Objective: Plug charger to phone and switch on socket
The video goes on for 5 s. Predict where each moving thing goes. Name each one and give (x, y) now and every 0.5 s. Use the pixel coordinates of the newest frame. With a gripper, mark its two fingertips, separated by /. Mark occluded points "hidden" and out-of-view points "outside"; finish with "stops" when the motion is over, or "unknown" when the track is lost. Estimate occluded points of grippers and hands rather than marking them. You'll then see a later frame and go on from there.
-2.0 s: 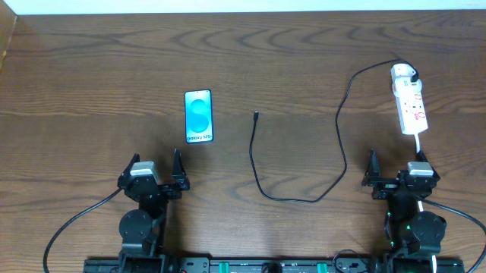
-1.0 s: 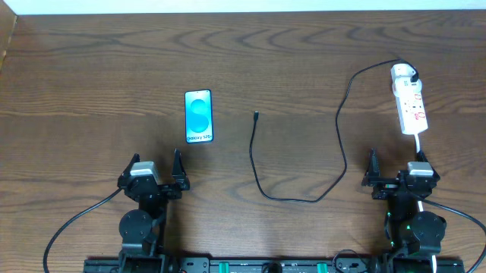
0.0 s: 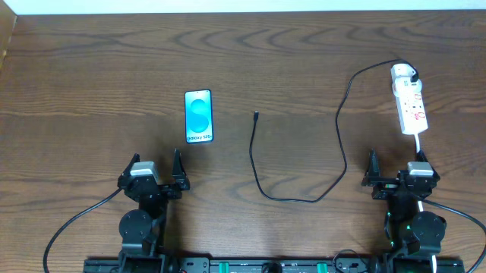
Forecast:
left gripper: (137, 154)/(177, 149) (137, 154)/(177, 149) (136, 154)/(177, 149) (134, 151)/(177, 144) (129, 124)/(176, 118) (145, 95)/(190, 93) (161, 97)/(202, 95) (175, 107)/(214, 104) (180, 110)/(217, 108) (182, 112)/(216, 110) (185, 114)/(213, 112)
right gripper: (373, 149)/(420, 149) (373, 149)/(420, 149) (371, 148)/(419, 149) (365, 143)/(415, 143) (363, 125)/(414, 125) (358, 102)/(399, 102) (354, 96)/(380, 97) (349, 96)/(361, 97) stops

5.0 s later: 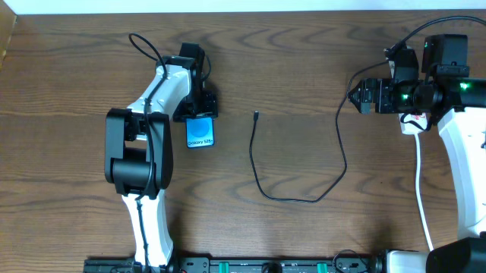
blue-screen phone: (200, 121) (205, 119) (213, 113) (222, 107) (228, 100) (235, 94) (243, 86) (253, 77) (262, 67) (260, 30) (244, 37)
left gripper: (185, 114)/(213, 112) (189, 113)/(218, 108) (197, 116)/(223, 100) (209, 116)/(229, 91) (221, 112)/(234, 83) (233, 108)/(239, 76) (237, 103)/(241, 70) (237, 96)/(241, 66) (236, 89)/(241, 62) (236, 48)/(241, 24) (232, 44)/(240, 22)
right gripper: (349, 96)/(357, 97) (349, 93)/(356, 95) (345, 91)/(351, 89) (332, 89)/(336, 84) (314, 87)/(315, 81) (296, 86)/(295, 79) (283, 82)/(283, 77) (274, 77)/(276, 75) (265, 71)/(269, 74) (264, 34)/(267, 41) (246, 39)/(250, 46)

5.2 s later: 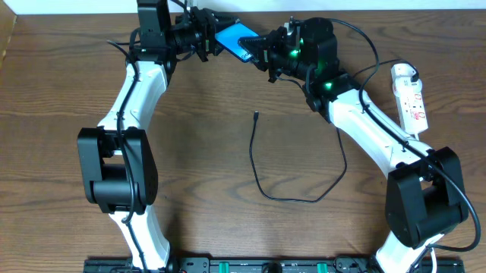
blue-screen phone: (236, 39) (230, 37) (205, 45) (185, 54) (186, 57) (188, 55) (195, 45) (203, 35) stops
black charger cable: (339, 136) (339, 136) (339, 136) (338, 136) (338, 135) (337, 130) (333, 124) (330, 123) stops
left gripper: (230, 42)/(239, 20) (227, 31)/(232, 23) (202, 36)/(205, 29) (183, 44)/(186, 39) (184, 47)/(187, 41) (187, 44)/(190, 38) (197, 33)/(200, 26) (205, 23)/(208, 16) stops
right gripper: (238, 41)/(242, 48) (241, 39)/(247, 50) (249, 65)/(255, 75) (251, 103)/(256, 106) (247, 118)/(251, 120) (246, 101)/(249, 104) (240, 89)/(242, 92) (231, 95)/(233, 99) (227, 94)/(229, 97) (225, 90)/(227, 94) (225, 89)/(227, 93)

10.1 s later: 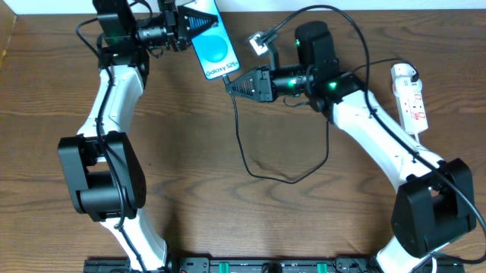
blue-screen phone: (211, 39) (216, 45) (216, 88) (217, 119) (217, 125) (215, 126) (212, 125) stops
black charger cable: (328, 122) (327, 123) (332, 137) (335, 146) stops
left gripper: (214, 26)/(218, 19) (214, 34)/(219, 28) (213, 80)/(220, 75) (213, 111)/(222, 107) (210, 117)/(225, 113) (190, 110)/(216, 104) (156, 90)/(192, 84) (129, 74)/(173, 68) stops
right gripper: (226, 87)/(228, 91) (276, 76)/(279, 79) (284, 88)/(286, 91) (289, 95)/(291, 98) (290, 97)/(292, 100) (318, 97)/(320, 100) (387, 96)/(389, 99) (439, 95)/(441, 98) (421, 94)/(423, 97) (414, 91)/(416, 93) (420, 73)/(430, 85)

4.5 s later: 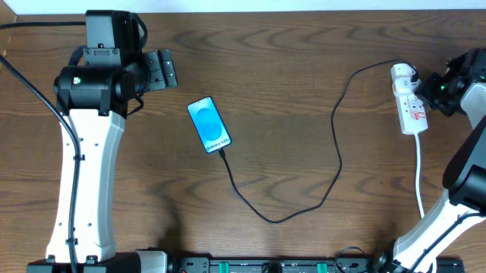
left gripper: (129, 74)/(173, 68) (129, 74)/(173, 68) (129, 74)/(173, 68) (129, 74)/(173, 68) (129, 74)/(173, 68) (128, 74)/(172, 68) (107, 138)/(156, 126) (106, 152)/(151, 136) (110, 158)/(150, 141) (114, 162)/(153, 146) (114, 162)/(153, 146)
right gripper: (414, 91)/(416, 93) (420, 73)/(430, 85) (416, 91)/(457, 96) (382, 134)/(434, 133) (363, 150)/(410, 150) stops

